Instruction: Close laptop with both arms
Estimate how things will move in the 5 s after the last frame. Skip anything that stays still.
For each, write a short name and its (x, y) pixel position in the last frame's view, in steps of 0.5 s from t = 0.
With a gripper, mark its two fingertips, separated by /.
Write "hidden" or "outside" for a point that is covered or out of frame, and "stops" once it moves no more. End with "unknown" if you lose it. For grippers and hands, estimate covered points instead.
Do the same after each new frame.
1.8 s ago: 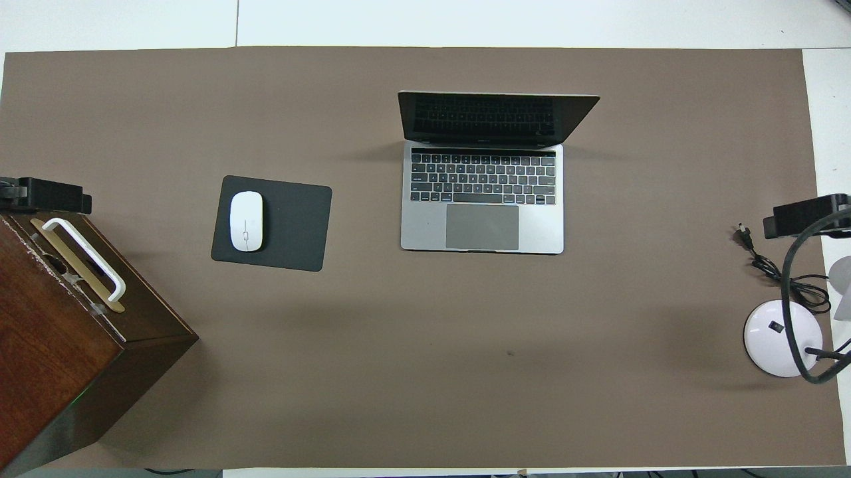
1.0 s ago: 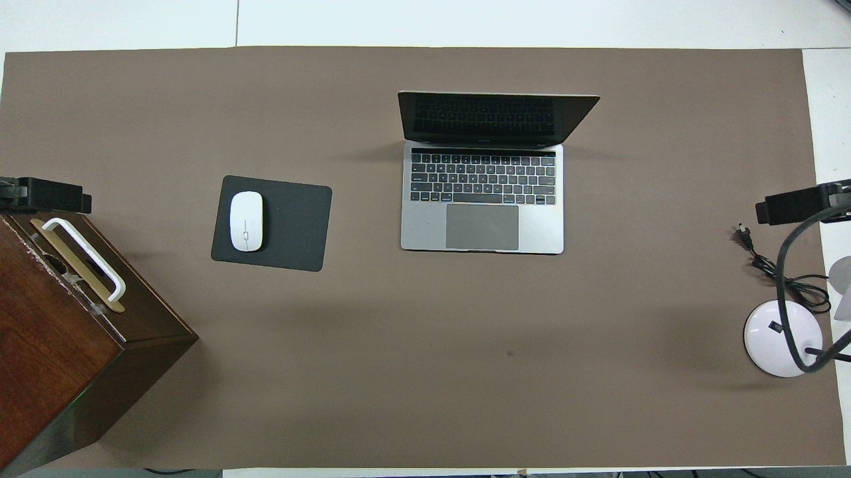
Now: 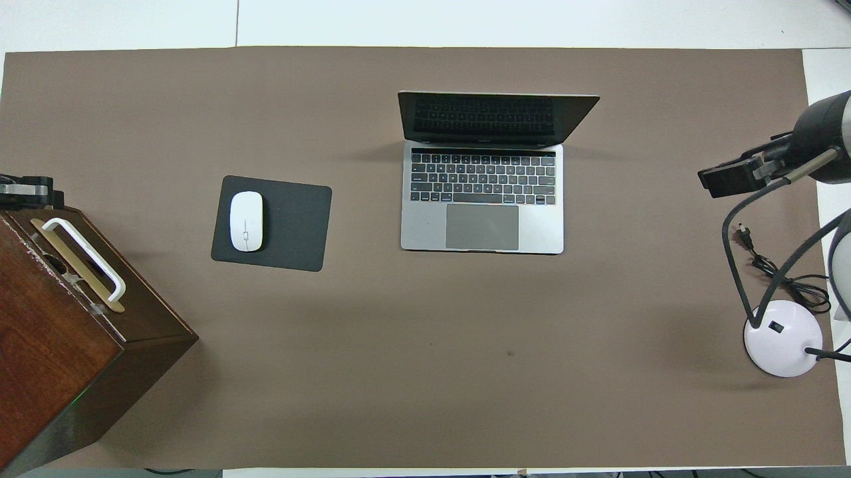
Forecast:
robot's left gripper: (53, 199)/(52, 199) (79, 199)/(79, 199) (146, 222)/(145, 222) (151, 212)/(151, 212) (213, 213)/(212, 213) (267, 220)/(267, 220) (311, 228)/(310, 228) (347, 222)/(347, 222) (365, 221)/(365, 221) (387, 228)/(387, 228) (408, 236)/(408, 236)
robot's right gripper: (774, 145)/(705, 177) (721, 131)/(662, 172) (699, 115)/(648, 164) (658, 113)/(614, 161) (647, 124)/(605, 171) (635, 122)/(602, 177) (630, 112)/(600, 169) (615, 100)/(586, 154) (617, 76)/(590, 133) (606, 69)/(581, 125) (585, 69)/(562, 127)

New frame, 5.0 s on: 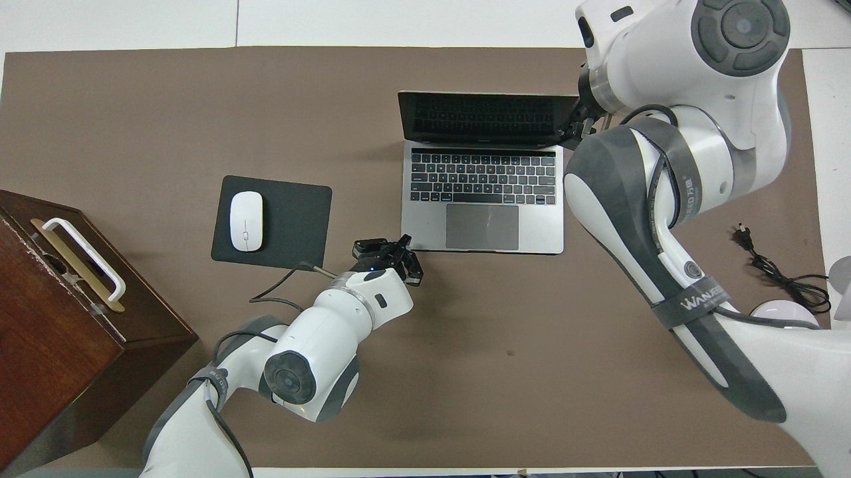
silver laptop: (488, 171) (488, 171) (488, 171) (488, 171) (488, 171) (488, 171) (487, 175) (486, 183) (485, 191) stops
robot's right gripper: (585, 69)/(563, 127) (567, 78)/(546, 134) (567, 78)/(545, 135) (562, 80)/(539, 136) (554, 84)/(531, 138) (541, 90)/(521, 143) (520, 109)/(503, 161) (504, 122)/(487, 173) (495, 143)/(475, 190) (495, 153)/(474, 199) (496, 165)/(474, 208)

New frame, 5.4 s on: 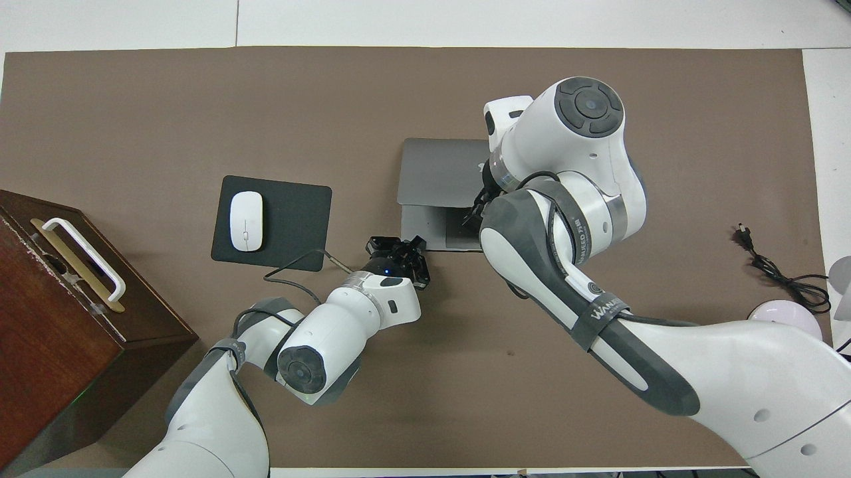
robot's right gripper: (493, 177)/(470, 218) (491, 184)/(468, 225) (490, 192)/(467, 231) (488, 202)/(465, 241) (486, 204)/(462, 242) (476, 211)/(452, 250) stops

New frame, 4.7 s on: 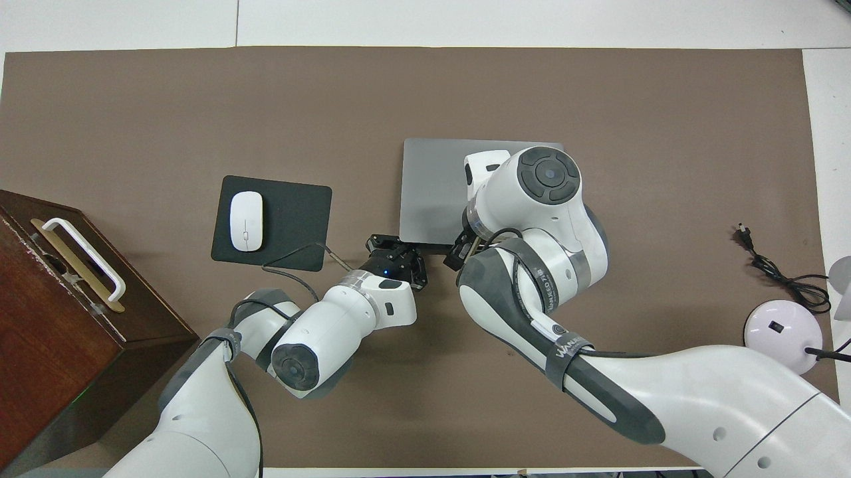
robot's left gripper: (418, 238)/(418, 237) (417, 237)/(417, 237) (417, 237)/(417, 237) (417, 237)/(417, 237) (417, 238)/(416, 237) (414, 237)/(414, 237) (414, 237)/(414, 236) (411, 239)/(411, 238) (407, 242)/(407, 242) (405, 252)/(404, 252) (406, 265)/(405, 265)
robot's right gripper: (477, 216)/(452, 255) (476, 216)/(451, 254) (475, 217)/(450, 255) (475, 217)/(450, 255) (474, 217)/(449, 255) (476, 215)/(450, 255) (479, 211)/(452, 252) (487, 209)/(459, 253) (495, 210)/(466, 254) (505, 205)/(474, 250) (526, 203)/(493, 249)

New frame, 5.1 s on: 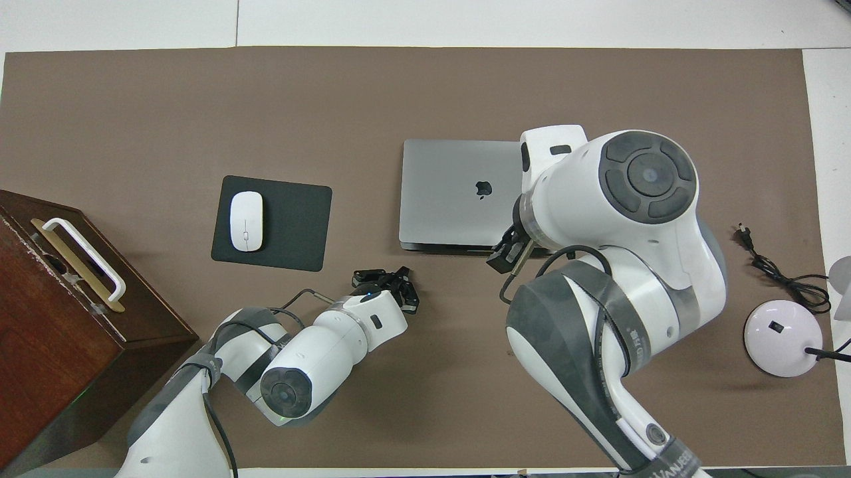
robot's left gripper: (406, 268)/(406, 268) (402, 274)/(401, 273) (389, 278)/(389, 278) (387, 287)/(387, 287) (380, 288)/(379, 288) (371, 297)/(371, 297) (333, 297)/(333, 297) (266, 272)/(265, 272) (177, 258)/(177, 258) (99, 257)/(98, 257) (41, 261)/(40, 260)
robot's right gripper: (531, 202)/(497, 249) (561, 205)/(523, 254) (606, 197)/(562, 246) (711, 187)/(655, 224) (756, 199)/(692, 225) (759, 204)/(693, 228) (760, 205)/(692, 226) (774, 202)/(703, 219) (809, 199)/(735, 203) (794, 198)/(720, 201) (783, 198)/(708, 201)

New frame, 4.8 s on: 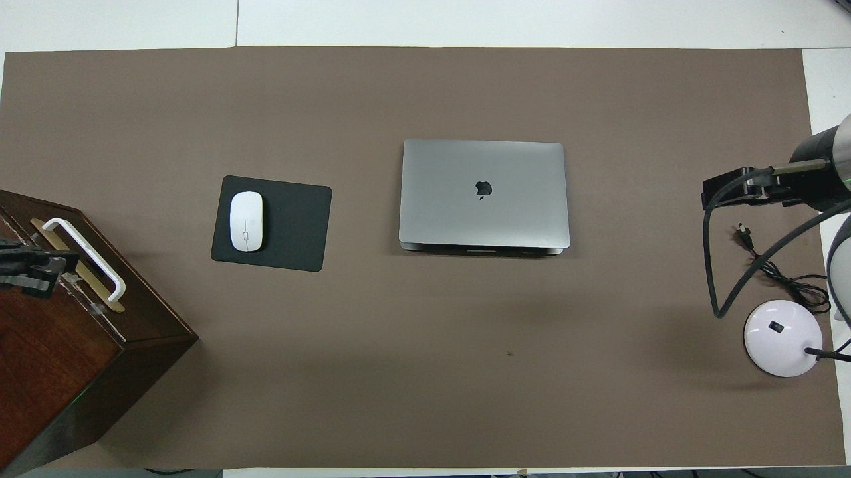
robot's left gripper: (66, 259)/(65, 259) (25, 261)/(24, 261) (8, 261)/(8, 261) (26, 264)/outside (53, 261)/outside (51, 235)/outside (53, 204)/outside (76, 212)/outside (78, 219)/(2, 225) stops

